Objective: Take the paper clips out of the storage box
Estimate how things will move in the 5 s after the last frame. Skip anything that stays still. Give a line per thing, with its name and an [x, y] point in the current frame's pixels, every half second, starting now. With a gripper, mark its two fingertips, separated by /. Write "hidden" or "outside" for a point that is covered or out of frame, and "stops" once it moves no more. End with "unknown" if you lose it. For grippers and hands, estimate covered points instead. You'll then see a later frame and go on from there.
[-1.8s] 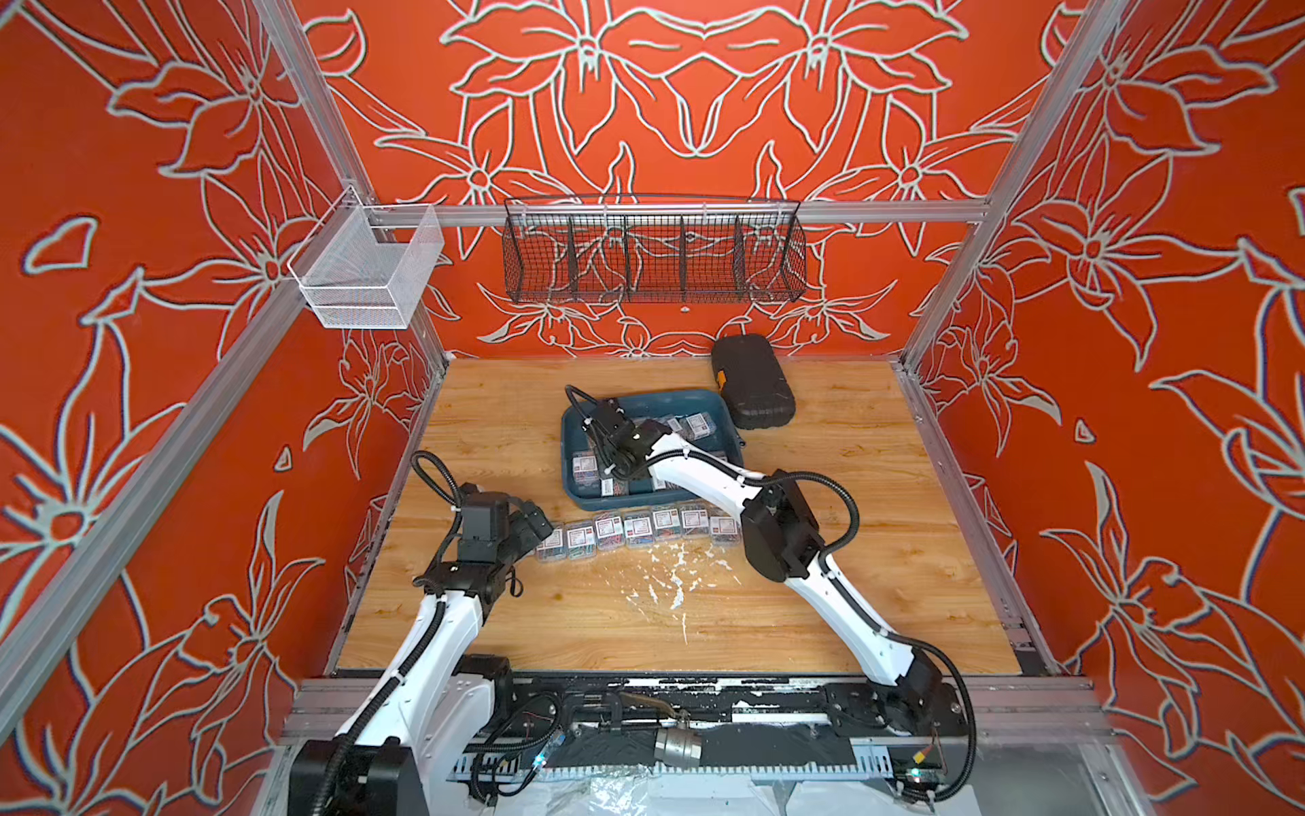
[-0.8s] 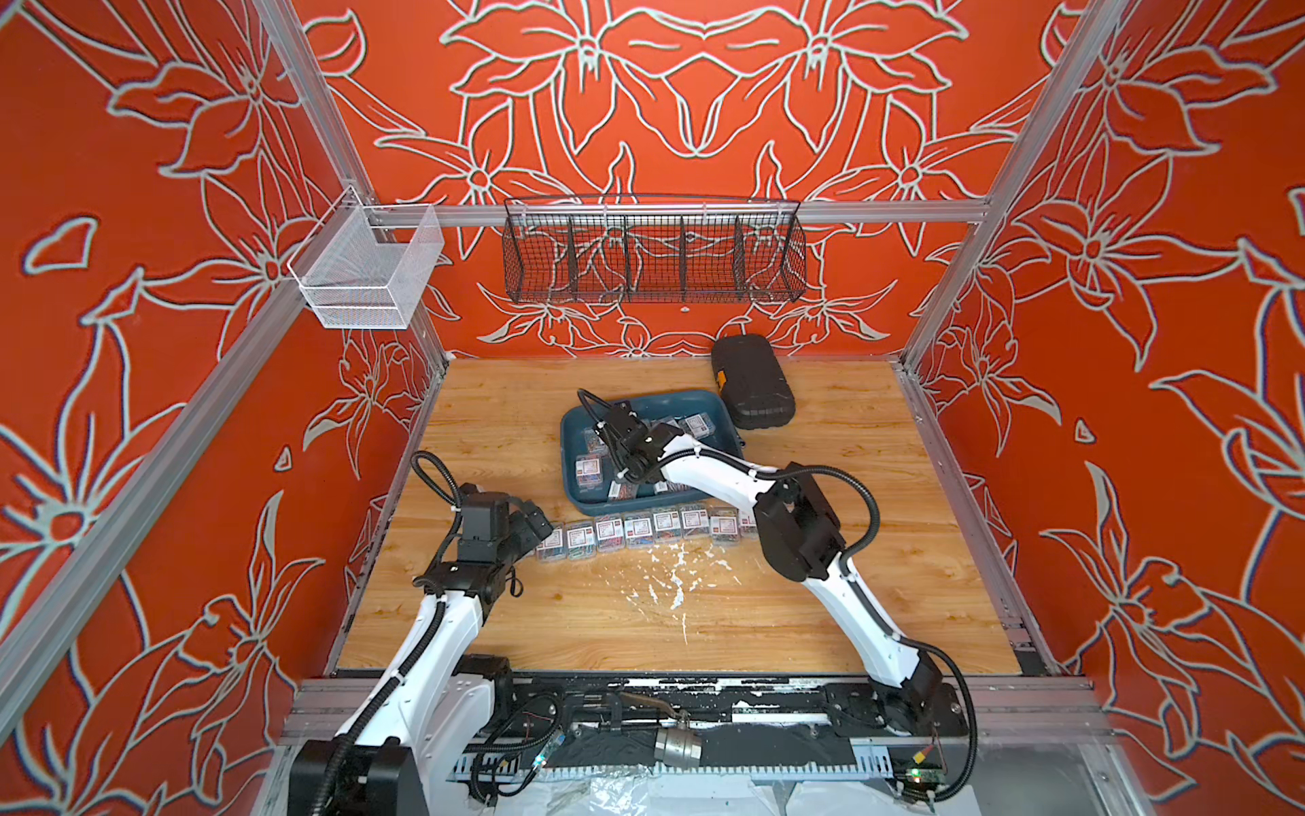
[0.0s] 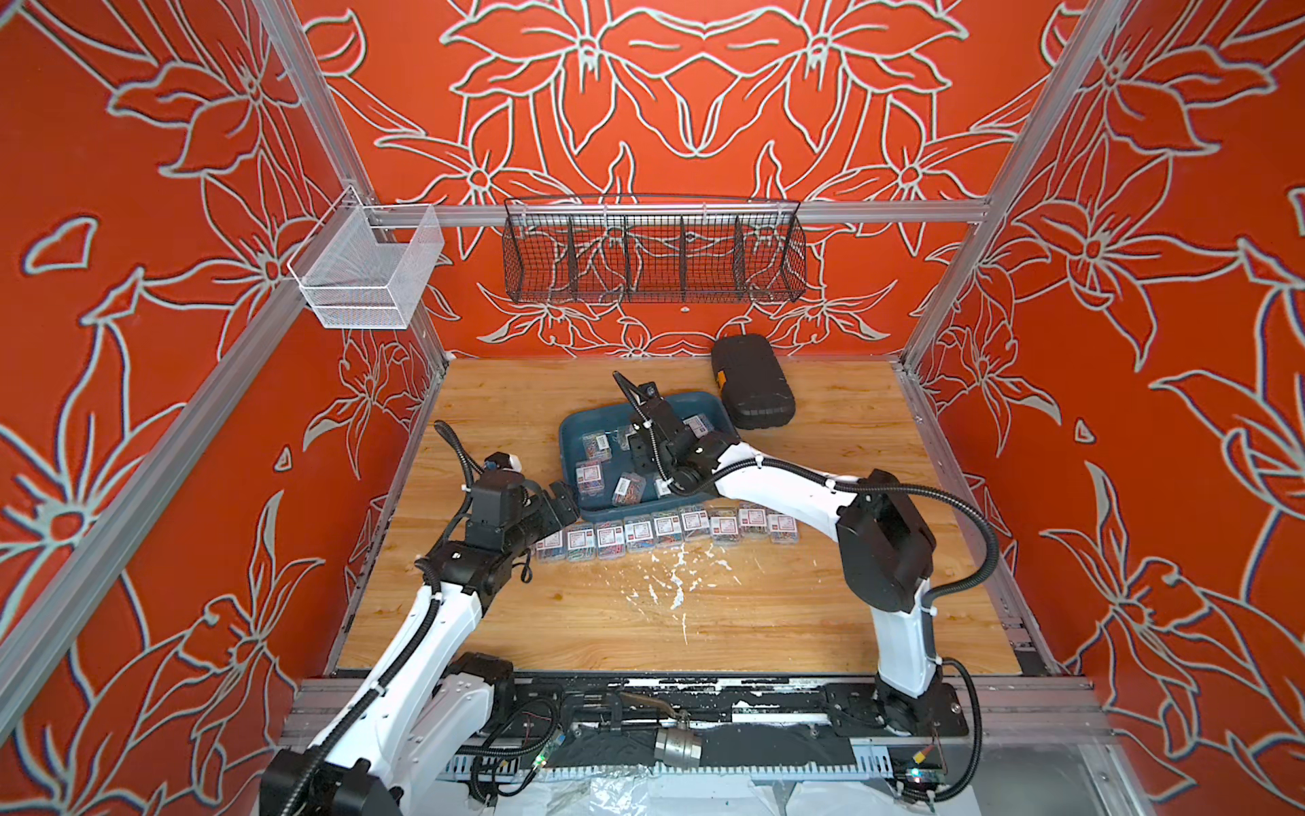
left gripper: [557, 483]/[577, 512] [530, 445]/[561, 477] [534, 463]/[561, 495] [538, 481]/[562, 513] [542, 500]/[563, 530] [540, 501]/[562, 532] [536, 492]/[560, 524] [529, 468]/[559, 501] [527, 446]/[561, 480] [529, 451]/[560, 483] [532, 466]/[560, 497]
right gripper: [634, 461]/[644, 437] [734, 469]/[740, 443] [757, 492]/[764, 466] [779, 515]/[788, 489] [801, 539]/[812, 512] [798, 532]/[809, 506] [793, 525]/[807, 499] [789, 518]/[805, 491] [784, 511]/[802, 485] [742, 479]/[752, 451] [681, 449]/[684, 418]

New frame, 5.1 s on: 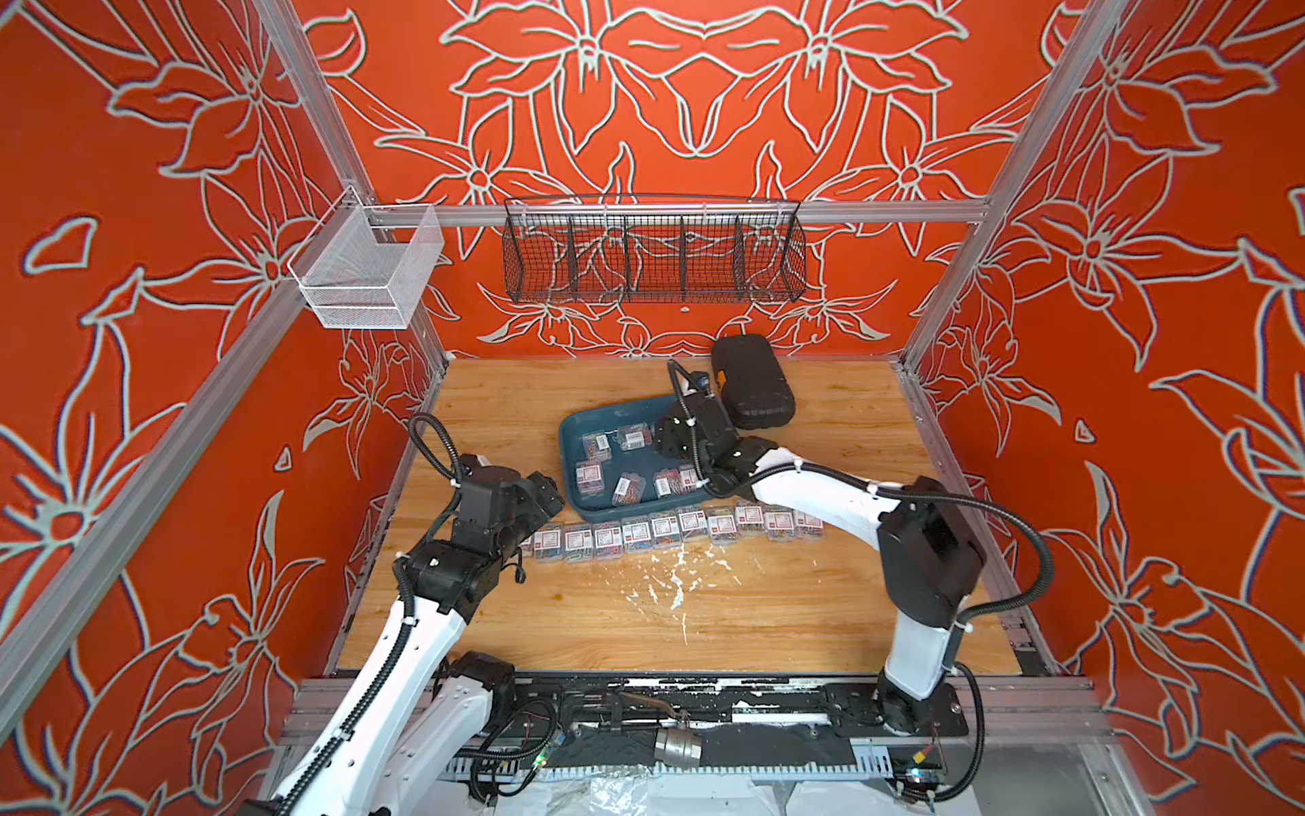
clear paper clip box: [589, 477] [589, 477] [589, 477] [591, 479] [594, 481] [603, 481] [617, 481] [622, 479] hidden hidden hidden
left gripper: [536, 473]/[563, 504] [540, 496]/[563, 524] [539, 511]/[560, 539] stops
right gripper: [661, 449]/[665, 418] [619, 472]/[623, 441] [589, 487]/[593, 457] [585, 491]/[589, 463] [588, 494]/[592, 465] [597, 494]/[601, 465] [612, 493]/[615, 464] [649, 497]/[652, 468] [727, 509]/[731, 480] [796, 524]/[802, 495] [824, 534]/[830, 507]

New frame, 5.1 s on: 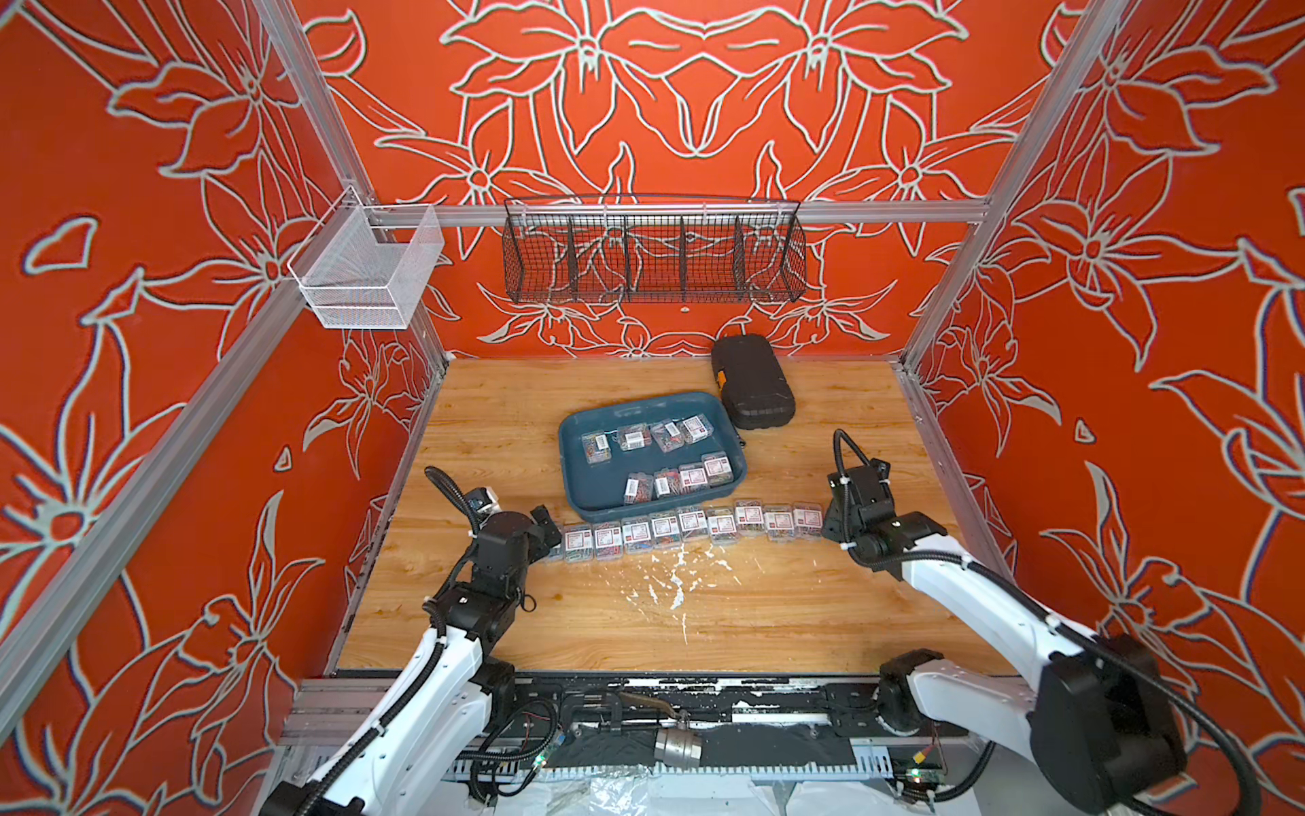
right gripper: [828, 537]/[834, 510] [824, 532]/[834, 506] [818, 520]/[832, 492] [820, 510]/[836, 483] [807, 499]/[821, 469] [779, 483]/[791, 452] [712, 450]/[722, 425] [685, 433]/[702, 417] [680, 425]/[705, 418] [682, 432]/[708, 425] [685, 441]/[711, 433]

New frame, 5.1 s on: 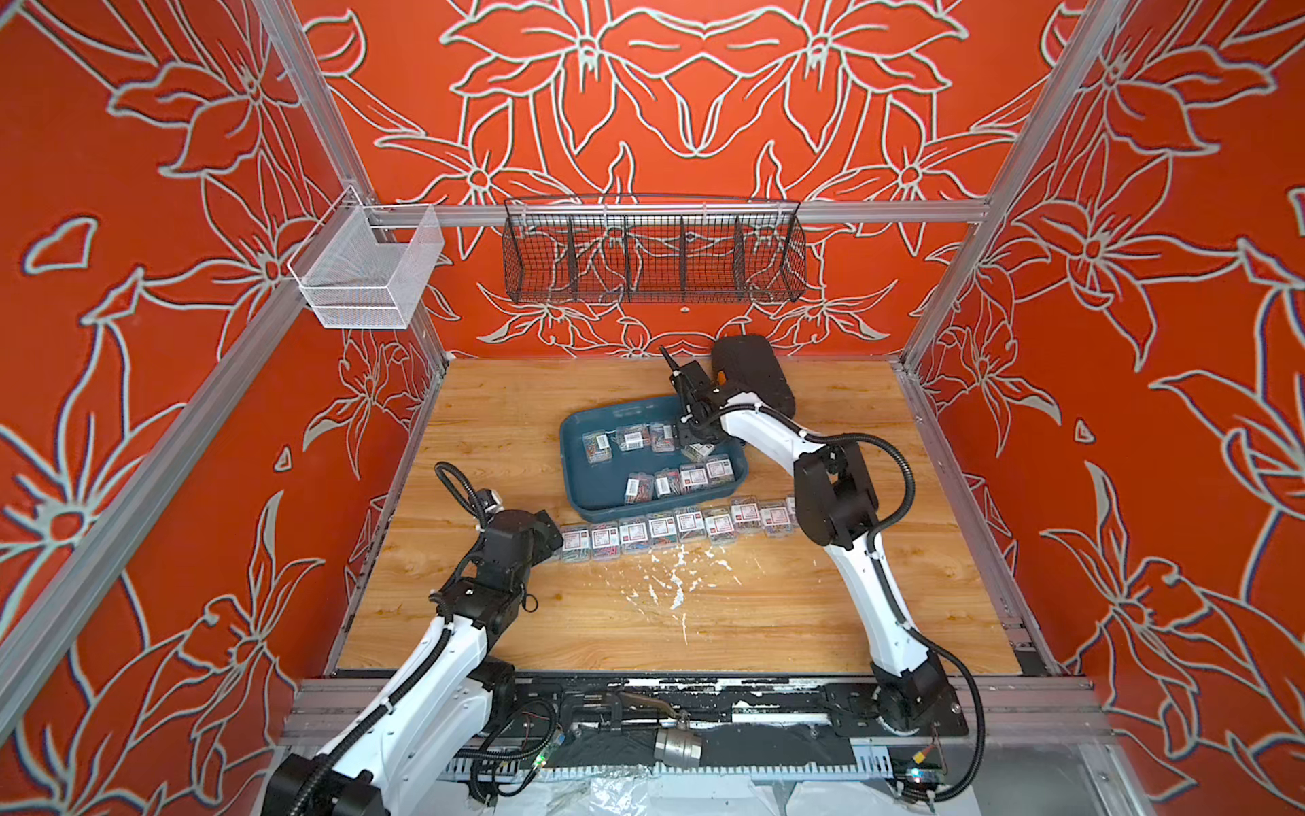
right gripper: [685, 443]/[712, 435] [690, 451]/[716, 443] [687, 449]/[714, 441] [681, 445]/[710, 437] [683, 439]/[710, 430] [708, 447]/[726, 428] [742, 508]/[744, 475] [744, 585]/[740, 553] [714, 590]/[710, 557] [683, 595]/[679, 560] [679, 594]/[675, 559]

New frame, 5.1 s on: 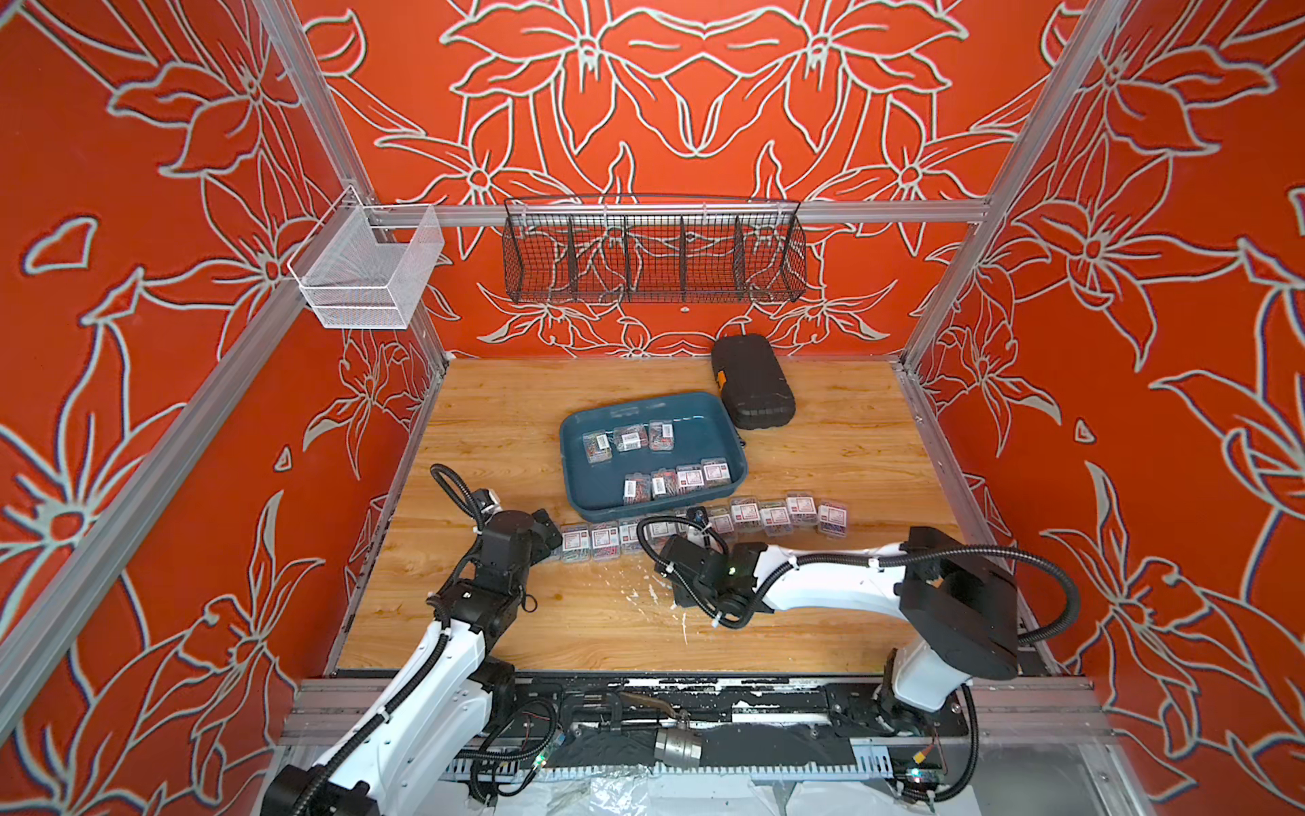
left gripper: [540, 510]/[561, 541] [536, 512]/[555, 541] [544, 457]/[561, 481] [586, 437]/[597, 465] [599, 438]/[605, 463] [596, 437]/[604, 460] [592, 441]/[608, 456] [587, 444]/[611, 452] [585, 456]/[613, 461] [594, 500]/[608, 521] [614, 532]/[617, 564]
right gripper: [679, 594]/[675, 559] [708, 577]/[708, 543] [789, 514]/[793, 481] [826, 500]/[830, 467] stops

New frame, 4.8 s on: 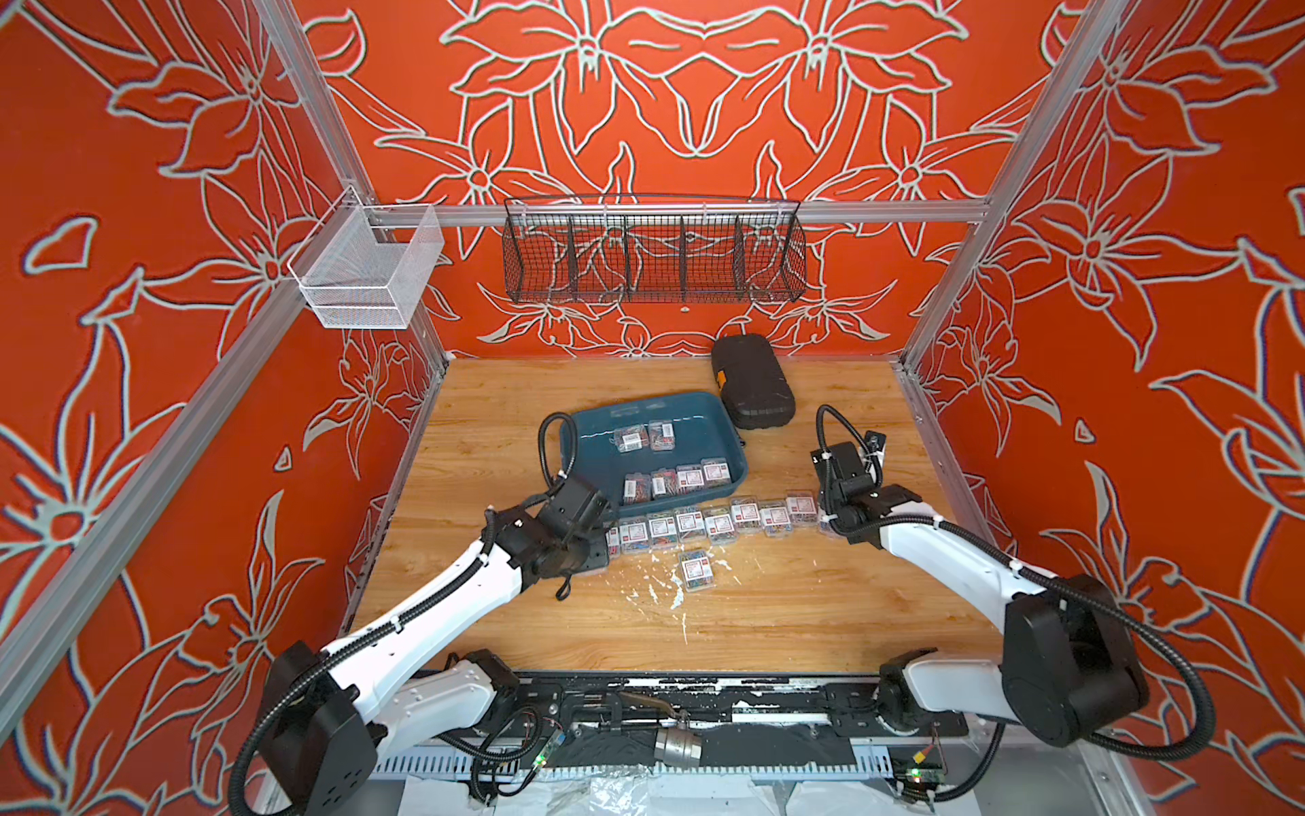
left gripper: [600, 526]/[606, 557] [635, 542]/[634, 574] [667, 551]/[663, 582] [676, 554]/[670, 583] [677, 555]/[671, 583] [657, 530]/[657, 559] [631, 498]/[640, 528] [621, 474]/[638, 498] [633, 461]/[659, 467] [632, 445]/[670, 446] [623, 438]/[665, 444]

